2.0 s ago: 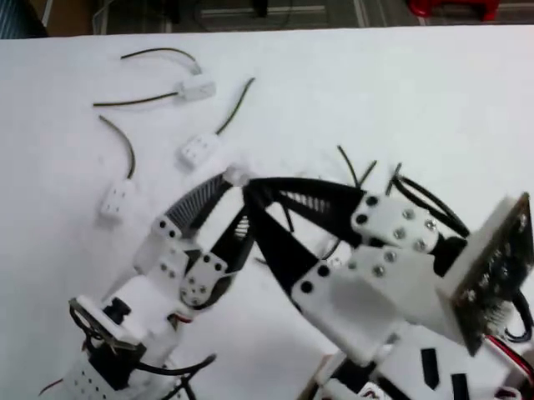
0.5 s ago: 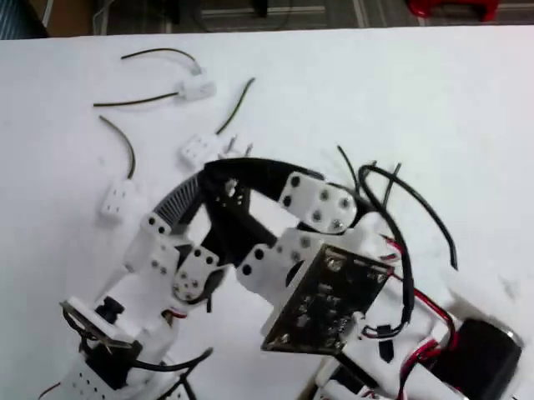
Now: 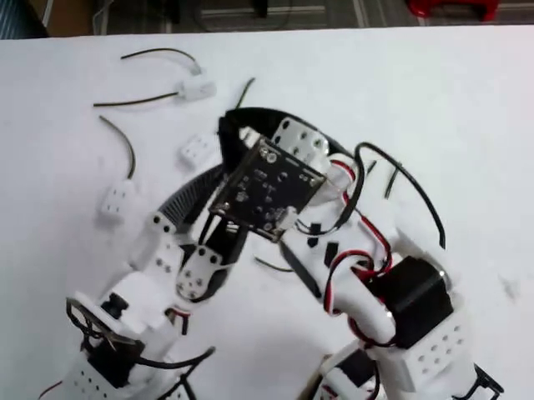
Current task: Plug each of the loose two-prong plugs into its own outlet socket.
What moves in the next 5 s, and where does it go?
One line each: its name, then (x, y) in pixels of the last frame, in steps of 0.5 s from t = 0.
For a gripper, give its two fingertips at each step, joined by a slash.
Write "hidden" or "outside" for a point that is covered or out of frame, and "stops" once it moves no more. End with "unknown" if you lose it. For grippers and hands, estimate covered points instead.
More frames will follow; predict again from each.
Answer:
white two-prong plug with black cord: hidden (231, 163) hidden (238, 155) (238, 155) (232, 154) (198, 138) (172, 120) hidden hidden hidden
left gripper: (224, 164)/(241, 171) (223, 163)/(240, 170) (223, 163)/(240, 170) (223, 163)/(240, 170) (223, 163)/(240, 170) (217, 162)/(234, 169) (187, 143)/(202, 148) (139, 128)/(154, 132) (107, 143)/(122, 147) (108, 170)/(122, 175) (108, 184)/(121, 189)
right gripper: (227, 112)/(220, 119) (238, 103)/(231, 111) (171, 85)/(164, 93) (226, 65)/(220, 72) (271, 39)/(263, 45) (378, 50)/(368, 54) (440, 94)/(430, 96) (416, 169)/(405, 169) (383, 220)/(373, 220) (372, 231)/(362, 231) (372, 231)/(362, 231)

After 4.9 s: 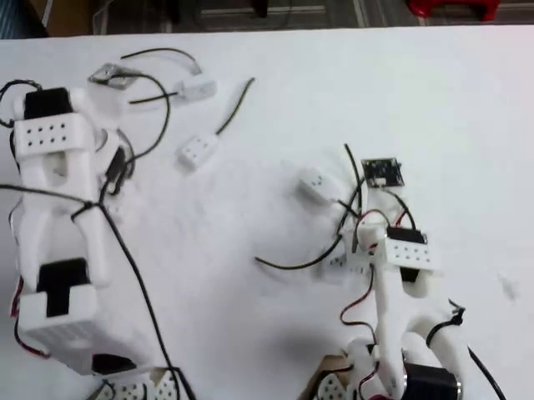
left gripper: (108, 182)/(122, 188) (107, 188)/(119, 194) (99, 186)/(112, 192) (95, 187)/(108, 193) (95, 190)/(108, 195) (96, 191)/(109, 196) (97, 191)/(109, 197) (96, 191)/(109, 197) (96, 190)/(109, 196) (91, 190)/(104, 196) (85, 191)/(98, 196)

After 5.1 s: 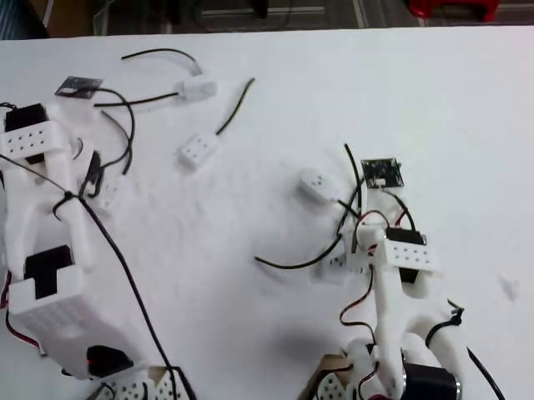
white outlet socket with cord: (110, 195) (112, 196) (114, 197) (115, 198) hidden hidden hidden hidden hidden (170, 114) (170, 114)
left gripper: (83, 191)/(97, 196) (85, 191)/(101, 198) (86, 192)/(105, 201) (88, 190)/(110, 200) (92, 185)/(115, 194) (95, 179)/(120, 187) (119, 133)/(141, 140) (139, 112)/(159, 119) (146, 117)/(168, 124) (152, 119)/(186, 128) (170, 147)/(208, 159)

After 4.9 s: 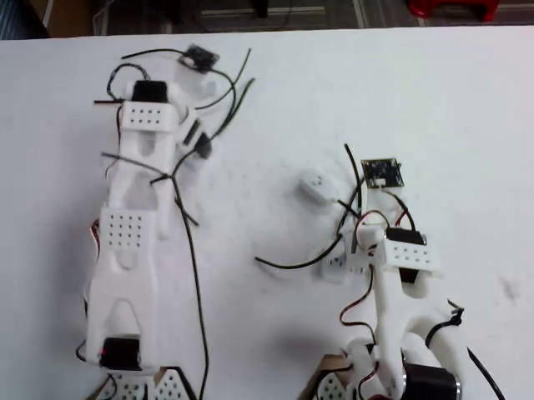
white outlet socket with cord: (199, 150) (199, 150) hidden hidden hidden hidden (208, 237) stops
white outlet socket with cord: (320, 187) (320, 187) (320, 187) (320, 187) (320, 187) (320, 187) (320, 187) (320, 187) (320, 187) (330, 188) (348, 189)
left gripper: (168, 144)/(207, 157) (180, 157)/(213, 169) (199, 172)/(220, 182) (202, 196)/(224, 207) (205, 220)/(227, 232) (202, 230)/(232, 244) (198, 237)/(236, 254) (192, 230)/(234, 251) stops
right gripper: (372, 231)/(362, 231) (372, 231)/(362, 231) (372, 231)/(362, 231) (372, 231)/(362, 231) (372, 231)/(362, 231) (371, 231)/(361, 231) (370, 231)/(360, 231) (373, 212)/(362, 212) (364, 209)/(353, 209) (365, 206)/(354, 205) (377, 195)/(366, 194)

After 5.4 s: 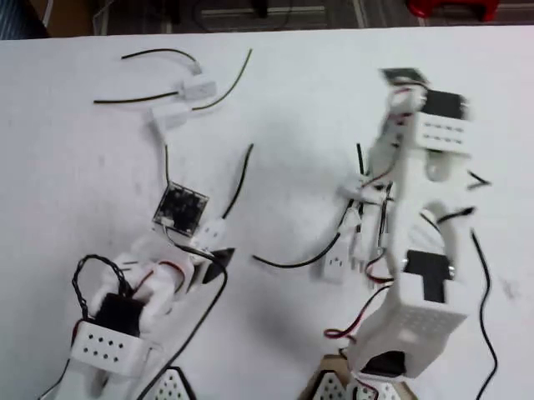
white two-prong plug with curved cord: (349, 220) (348, 218) (347, 215) hidden hidden hidden (335, 206) (335, 202) (334, 201) (332, 201) (322, 192)
left gripper: (190, 227)/(234, 249) (190, 227)/(234, 249) (190, 227)/(234, 249) (145, 227)/(190, 241) (70, 227)/(116, 227) (71, 221)/(118, 222) (83, 217)/(131, 221) stops
right gripper: (387, 186)/(375, 184) (380, 198)/(359, 200) (373, 209)/(343, 215) (332, 200)/(301, 209) (268, 177)/(240, 188) (311, 196)/(283, 203) (353, 216)/(324, 221) (350, 211)/(323, 215) (345, 210)/(324, 212) (337, 208)/(324, 210) (327, 198)/(315, 199)

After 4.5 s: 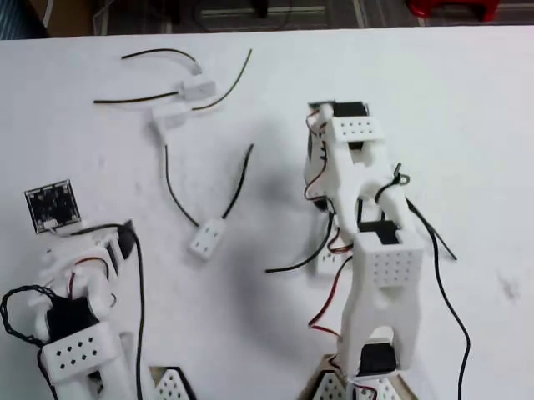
white two-prong plug with curved cord: (332, 201) (322, 192) hidden hidden (138, 237) stops
left gripper: (83, 217)/(131, 221) (83, 217)/(131, 221) (8, 262)/(49, 245) (6, 244)/(47, 224) (4, 225)/(45, 203) (51, 222)/(97, 199) (97, 219)/(149, 195) (114, 218)/(167, 192) (108, 206)/(154, 196) (109, 195)/(134, 221) (121, 212)/(129, 251)
right gripper: (337, 208)/(324, 210) (327, 198)/(315, 199) (176, 208)/(167, 217) (225, 173)/(210, 181) (274, 138)/(253, 146) (302, 153)/(280, 158) (331, 168)/(306, 171) (342, 174)/(317, 176) stops

